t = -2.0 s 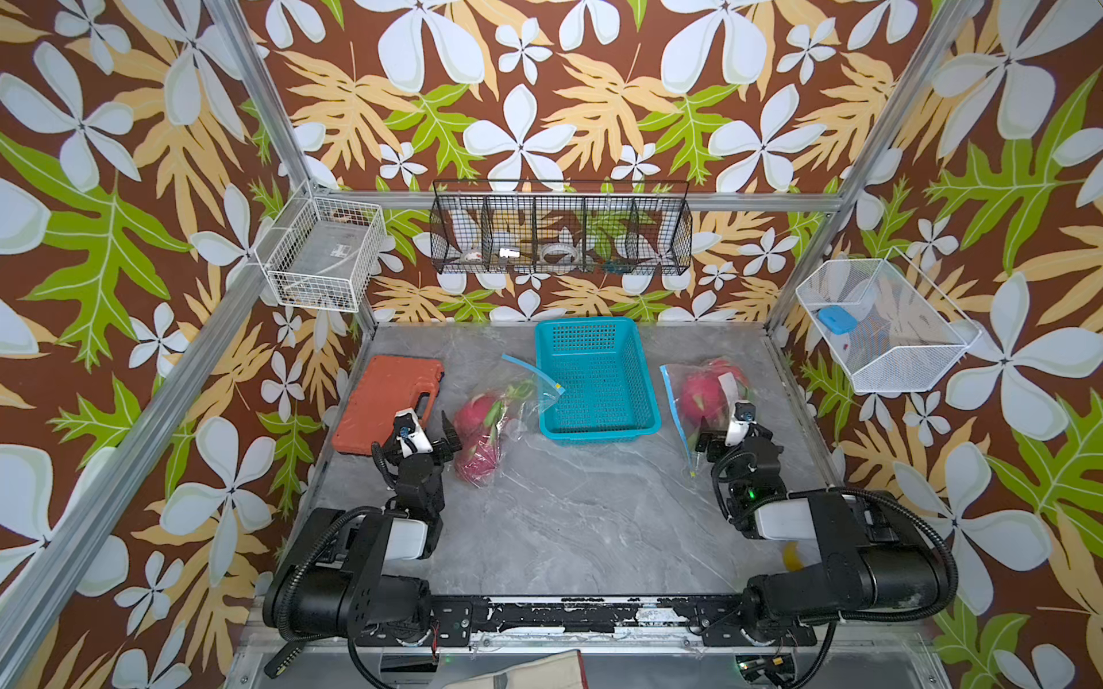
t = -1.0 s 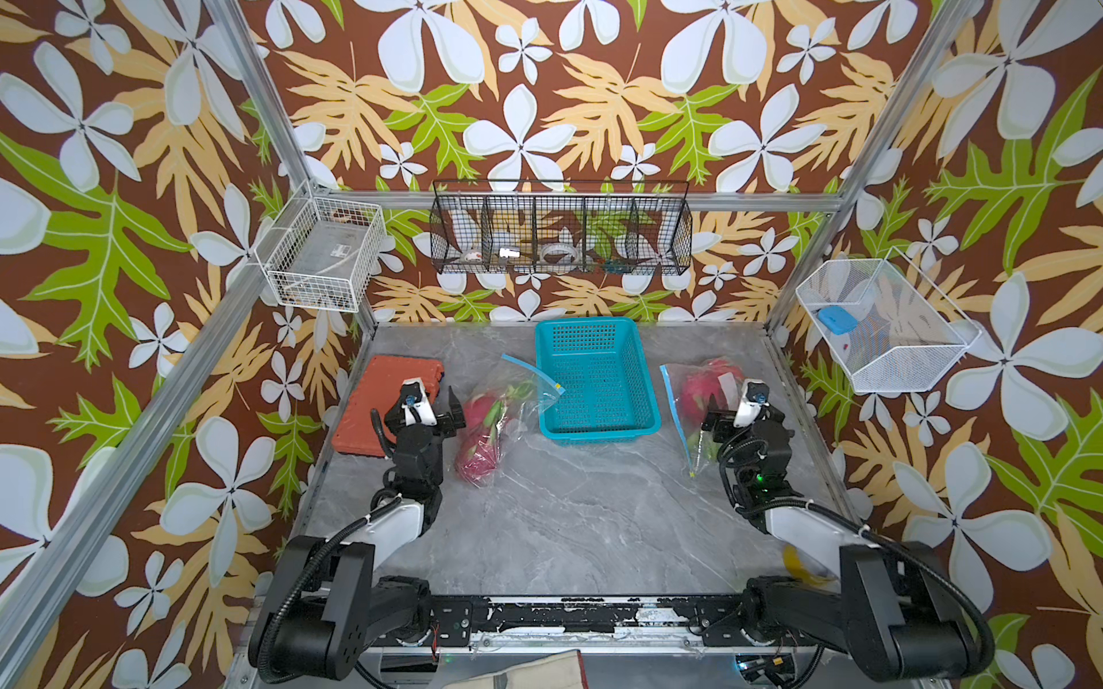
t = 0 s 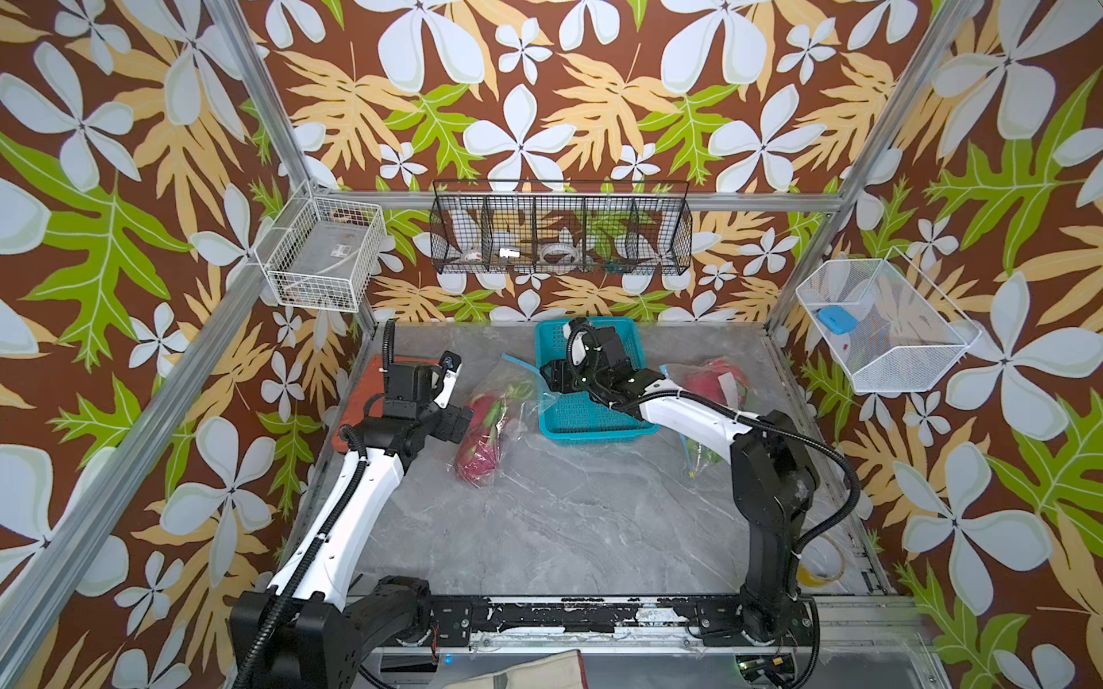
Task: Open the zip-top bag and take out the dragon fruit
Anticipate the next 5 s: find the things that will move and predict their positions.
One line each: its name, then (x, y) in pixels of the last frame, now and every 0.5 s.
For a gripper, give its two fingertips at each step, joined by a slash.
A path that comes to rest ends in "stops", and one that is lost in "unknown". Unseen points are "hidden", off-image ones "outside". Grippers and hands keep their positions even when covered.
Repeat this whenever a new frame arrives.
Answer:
clear zip-top bag with blue zipper: (500, 417) (495, 418) (493, 422) (492, 426) (483, 430) (472, 438) (481, 465) (483, 494) (487, 488) (498, 482) (509, 476)
pink dragon fruit with green leaves: (484, 415) (483, 415) (485, 416) (488, 417) (483, 420) (476, 426) (491, 449) (500, 492) (502, 486) (515, 478) (527, 470)
dark pink dragon fruit: (479, 455) (475, 456) (481, 456) (489, 456) (482, 459) (468, 466) (471, 499) (460, 539) (460, 525) (474, 516) (488, 507)
robot's left gripper: (420, 393)/(463, 412) (421, 391)/(463, 411) (430, 373)/(474, 398) (443, 393)/(484, 423) (440, 370)/(481, 394) (455, 379)/(466, 385) (476, 400)/(477, 401) (496, 444)/(496, 446) (495, 438)/(497, 444) (489, 423)/(493, 434) (488, 430)/(489, 432)
robot's right gripper: (540, 370)/(564, 368) (537, 383)/(537, 383) (502, 370)/(502, 370) (480, 366)/(481, 366) (466, 363)/(466, 363) (452, 369)/(452, 369) (490, 373)/(506, 354) (518, 441)/(518, 404) (515, 432)/(515, 430) (525, 427)/(525, 426) (522, 441)/(521, 413)

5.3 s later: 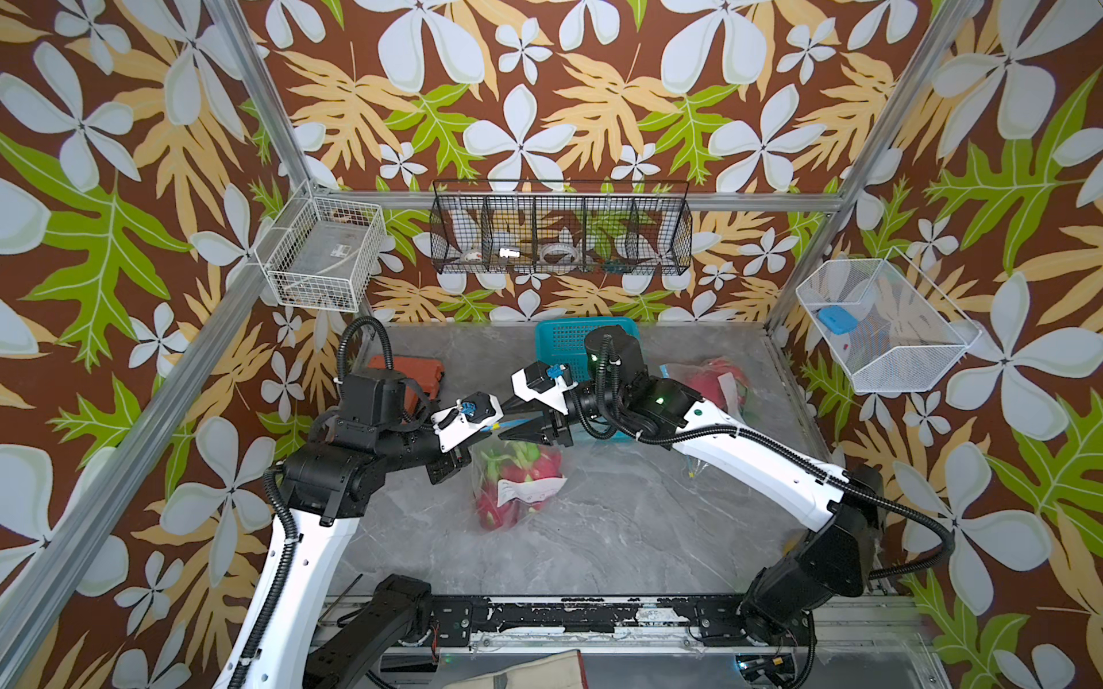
clear zip-top bag with blue zipper: (515, 472) (516, 472) (516, 473) (516, 473) (516, 468) (514, 455) (510, 450) (510, 455) stops
dark pink dragon fruit: (496, 501) (496, 501) (495, 502) (492, 502) (490, 496) (486, 479) (478, 471) stops
robot's left gripper: (488, 431)/(489, 433) (486, 430)/(488, 435) (486, 426)/(487, 428) (481, 424)/(482, 426) (469, 406)/(470, 407) (453, 391)/(454, 392) (448, 393)/(449, 394) (459, 407)/(460, 409) stops
robot's right gripper: (499, 438)/(496, 416) (488, 433)/(488, 430) (488, 428)/(488, 425) (505, 427)/(505, 424) (545, 430)/(546, 427) (574, 433)/(575, 430) (597, 448)/(603, 432) (548, 411)/(554, 394) (532, 439)/(539, 415) (536, 416)/(542, 407) (532, 424)/(535, 420)

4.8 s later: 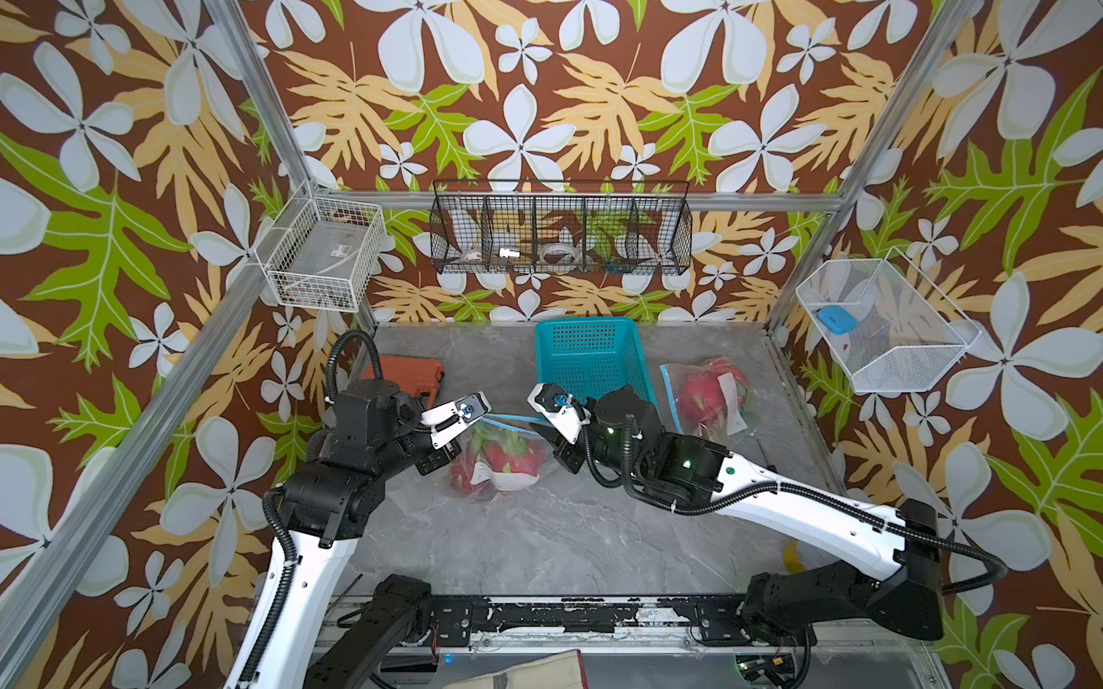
pink dragon fruit with green leaves: (517, 456) (517, 459) (518, 460) (519, 459) (519, 458) (515, 477) (517, 481) (517, 480) (514, 480) stops
robot's right gripper: (531, 425)/(539, 412) (519, 438)/(522, 435) (519, 440)/(526, 436) (521, 430)/(528, 429) (523, 420)/(529, 421) (520, 425)/(527, 425) (517, 456)/(517, 456) (522, 459)/(522, 459) (516, 474)/(528, 462) (504, 469)/(516, 458) (508, 452)/(508, 452)

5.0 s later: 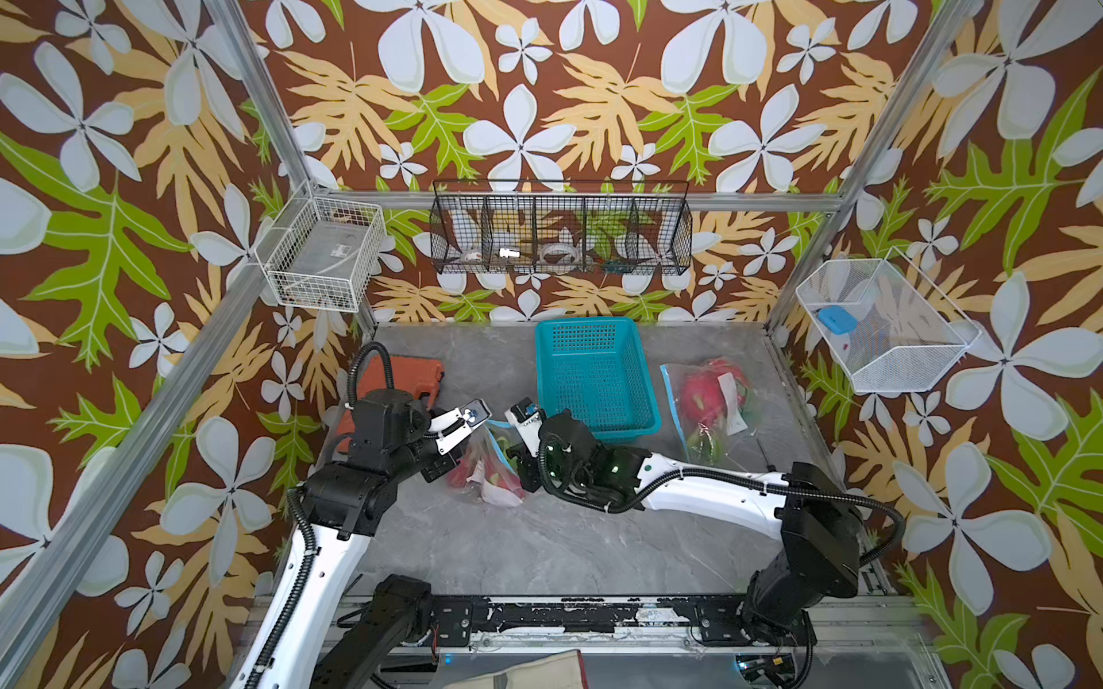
clear zip-top bag with blue zipper: (495, 463) (493, 463) (501, 467) (503, 465) (497, 459) (493, 449) (489, 447) (493, 460) (500, 493) (502, 505) (502, 514)
pink dragon fruit with green leaves: (507, 477) (510, 475) (516, 477) (517, 475) (510, 466) (505, 435) (520, 399) (564, 368) (581, 362) (563, 354) (574, 363)
robot's left gripper: (454, 416)/(466, 435) (443, 447)/(455, 470) (446, 463)/(454, 482) (442, 467)/(443, 469) (428, 461)/(429, 463) (420, 457)/(421, 459) (413, 459)/(414, 461) (412, 455)/(413, 457) (420, 452)/(421, 454) (424, 457)/(425, 459) (427, 462)/(428, 464)
robot's right gripper: (508, 452)/(508, 452) (519, 456)/(519, 456) (534, 460)/(534, 460) (529, 453)/(530, 453) (528, 448)/(528, 448) (535, 420)/(535, 419) (553, 376)/(553, 376) (581, 334)/(581, 334) (581, 350)/(581, 350) (556, 332)/(557, 332) (581, 338)/(604, 337)

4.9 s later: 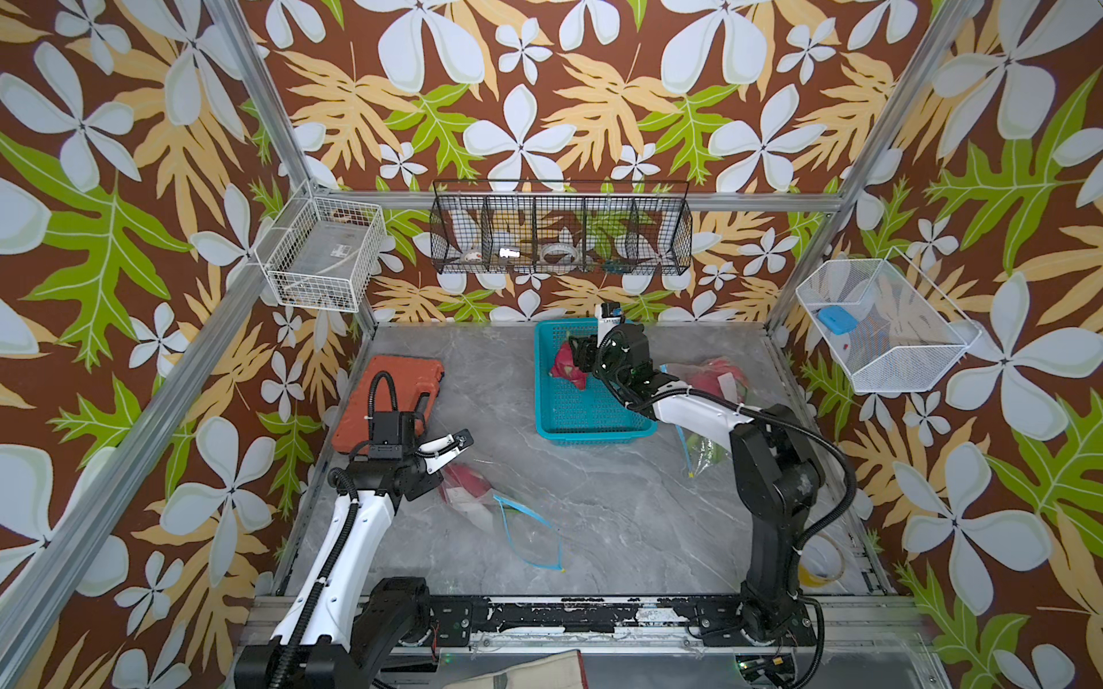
clear zip-top bag with blue zipper: (502, 513) (502, 515) (502, 515) (494, 506) (489, 499) (488, 496) (486, 496) (481, 499) (477, 500) (474, 498) (469, 494)
robot's left gripper: (427, 461)/(428, 462) (428, 464)/(429, 465) (429, 464)/(429, 466) (428, 465)/(429, 466) (427, 461)/(435, 474) (427, 466)/(432, 477) (449, 420)/(468, 454) (466, 440)/(477, 464) (470, 453)/(471, 454) stops
robot's right gripper: (569, 339)/(589, 337) (588, 399)/(596, 394) (547, 525)/(547, 524) (533, 546)/(534, 545) (523, 514)/(530, 495) (517, 509)/(523, 490) (533, 519)/(537, 508) (514, 530)/(518, 515) (507, 527)/(509, 517) (503, 528)/(503, 527) (485, 523)/(489, 503)

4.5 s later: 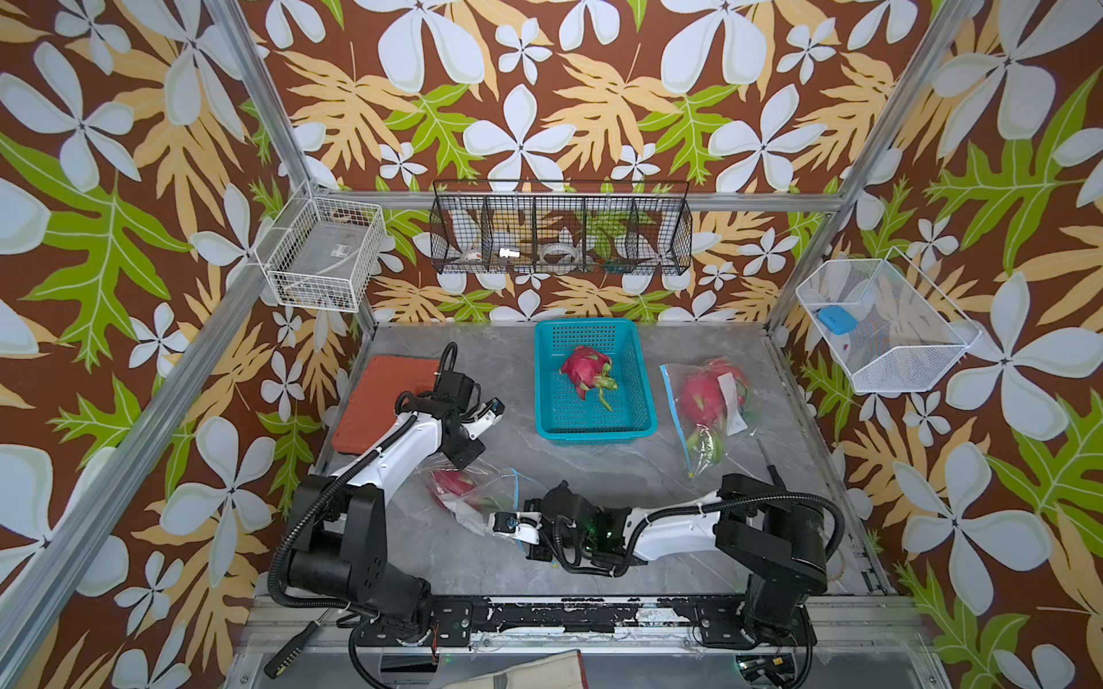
robot's left gripper: (466, 450)/(467, 451) (463, 453)/(464, 454) (466, 454)/(467, 455) (423, 409)/(448, 434) (415, 453)/(435, 473) (429, 460)/(430, 461) (422, 447)/(424, 448) (427, 450)/(428, 451) (429, 451)/(431, 452) (429, 449)/(431, 450) (432, 456)/(435, 459)
robot's right gripper: (502, 529)/(502, 528) (484, 521)/(489, 501) (483, 494)/(490, 475) (491, 499)/(491, 498) (497, 499)/(497, 498) (498, 497)/(498, 497) (507, 500)/(507, 499) (478, 505)/(484, 484) (478, 491)/(483, 477) (490, 484)/(491, 483) (498, 489)/(498, 488)

